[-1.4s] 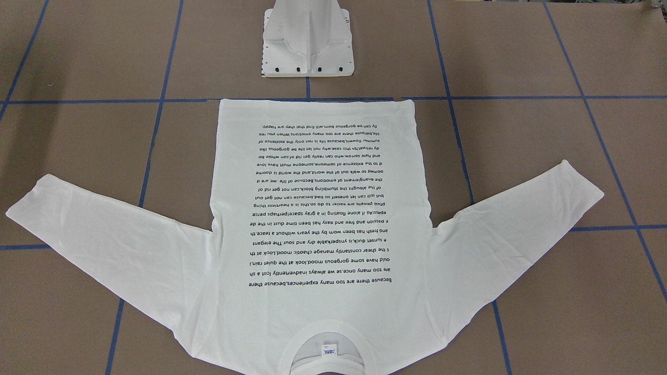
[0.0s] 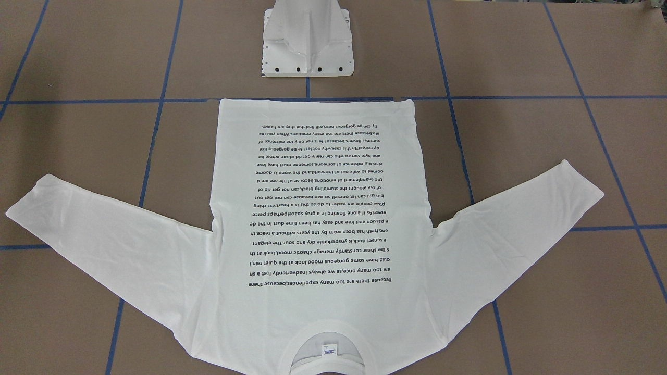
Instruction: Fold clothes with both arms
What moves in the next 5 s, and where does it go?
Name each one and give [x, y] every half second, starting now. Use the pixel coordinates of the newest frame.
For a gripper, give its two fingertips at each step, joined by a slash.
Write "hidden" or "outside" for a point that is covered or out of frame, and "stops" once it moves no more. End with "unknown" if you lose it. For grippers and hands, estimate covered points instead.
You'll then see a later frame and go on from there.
white printed long-sleeve shirt: [317, 243] [317, 243] [317, 243] [317, 243] [317, 243] [317, 243] [317, 243] [317, 243] [319, 243] [326, 244] [333, 244]
robot's right gripper: outside outside outside [23, 180]/outside [44, 188]/[17, 183] [50, 188]/[29, 184] [51, 187]/[36, 185] [48, 186]/[46, 186] [46, 191]/[45, 191] [98, 224]/[97, 224] [213, 208]/[212, 208]

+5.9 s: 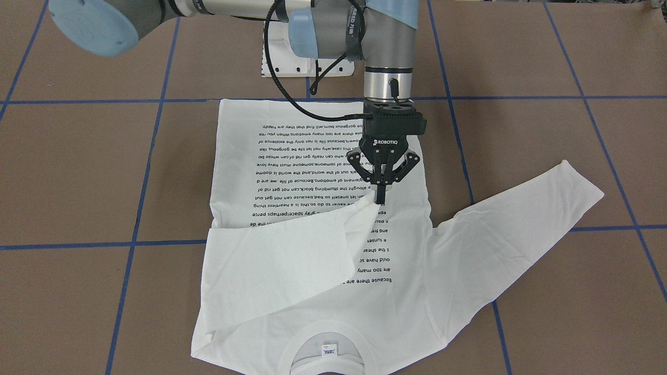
robot's left gripper: outside outside outside outside outside/[654, 131] [660, 156]/[617, 143] [620, 168]/[582, 158] [587, 169]/[553, 159] [576, 170]/[550, 161] [573, 171]/[551, 163] [561, 168]/[560, 168]
robot's right gripper: [378, 204]/[378, 204] [399, 191]/[398, 191] [431, 178]/[404, 177] [396, 202]/[350, 194] [287, 204]/[236, 199] [137, 183]/[79, 185] [31, 164]/outside [18, 157]/outside stops

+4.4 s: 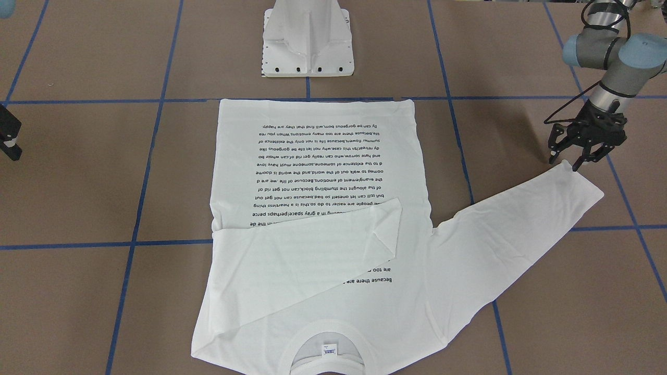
white printed long-sleeve shirt: [348, 243] [348, 243] [348, 243] [345, 244] [336, 244] [327, 245] [322, 244] [318, 244] stops
robot's left gripper: [574, 171]/[550, 163] [562, 168]/[560, 168] [555, 172]/[554, 171] [538, 197]/[537, 197] [454, 222]/[453, 222] [344, 229]/[343, 228] [282, 214]/[281, 213] [250, 187]/[249, 186] [255, 186]/[247, 180] [293, 203]/[261, 180] [364, 197]/[329, 172]
robot's right gripper: [17, 157]/outside [18, 157]/outside [18, 157]/outside [18, 158]/outside [18, 158]/outside [18, 160]/outside [17, 161]/outside [16, 161]/outside [16, 162]/outside [48, 165]/outside [151, 174]/[100, 175]

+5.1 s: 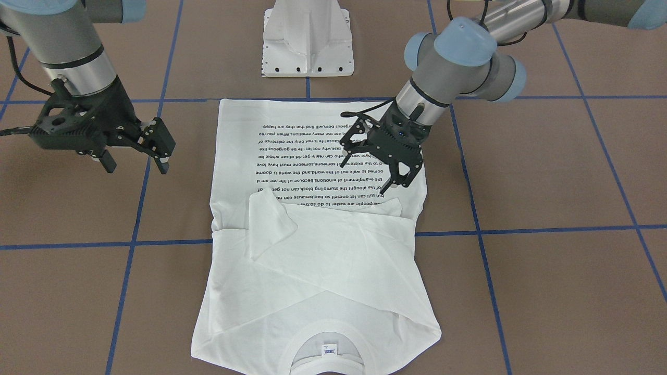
robot's left gripper: [379, 191]/[344, 167] [450, 153]/[414, 134] [462, 130]/[429, 118] [442, 120]/[413, 114] [423, 113]/[404, 110] [418, 111]/[403, 108] [410, 111]/[410, 111] [402, 96]/[402, 96] [397, 88]/[397, 88] stops
robot's right gripper: [164, 171]/[116, 170] [216, 125]/[177, 123] [214, 97]/[180, 95] [213, 92]/[179, 90] [213, 92]/[179, 90] [213, 92]/[179, 90] [215, 91]/[181, 89] [222, 93]/[191, 91] [232, 99]/[207, 97] [239, 102]/[218, 101] [236, 105]/[218, 103]

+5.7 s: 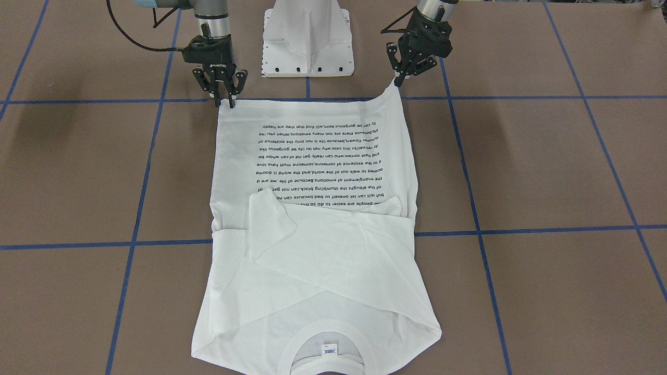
white printed long-sleeve shirt: [315, 243] [312, 234] [310, 225] [306, 199] [301, 157] [303, 182] [305, 207] [306, 223] [307, 226] stops
robot's left gripper: [397, 86]/[396, 86] [397, 86]/[396, 86] [396, 82]/[396, 82] [400, 41]/[400, 41] [398, 23]/[398, 23] [419, 83]/[419, 83] [427, 159]/[427, 158] [419, 232]/[419, 232] [429, 263]/[429, 263] [435, 267]/[432, 267] [447, 245]/[416, 236]
robot's right gripper: [232, 108]/[219, 107] [224, 109]/[222, 108] [216, 96]/[215, 95] [190, 43]/[189, 43] [185, 29]/[183, 29] [167, 70]/[165, 69] [172, 144]/[170, 144] [188, 208]/[186, 208] [189, 238]/[187, 238] [180, 247]/[176, 245] [198, 249]/[158, 238]

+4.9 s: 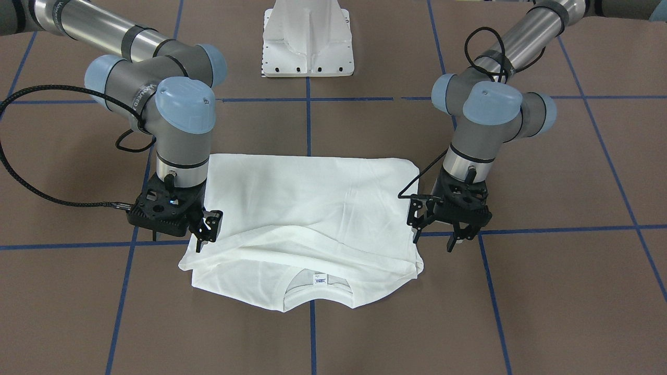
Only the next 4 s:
white printed long-sleeve shirt: [305, 228] [305, 228] [305, 228] [310, 227] [317, 225] [332, 228] [376, 250] [420, 272] [425, 276]
robot's left gripper: [445, 250]/[417, 242] [441, 197]/[405, 186] [415, 178]/[388, 171] [408, 177]/[390, 172] [399, 174]/[398, 174] [438, 185]/[437, 184] [517, 263]/[516, 263] [533, 329]/[531, 329] [553, 319]/[513, 310]
robot's right gripper: [197, 249]/[159, 239] [201, 246]/[156, 234] [202, 245]/[157, 233] [203, 244]/[158, 233] [203, 244]/[158, 233] [211, 239]/[166, 228] [230, 225]/[186, 216] [244, 215]/[201, 206] [278, 214]/[239, 202]

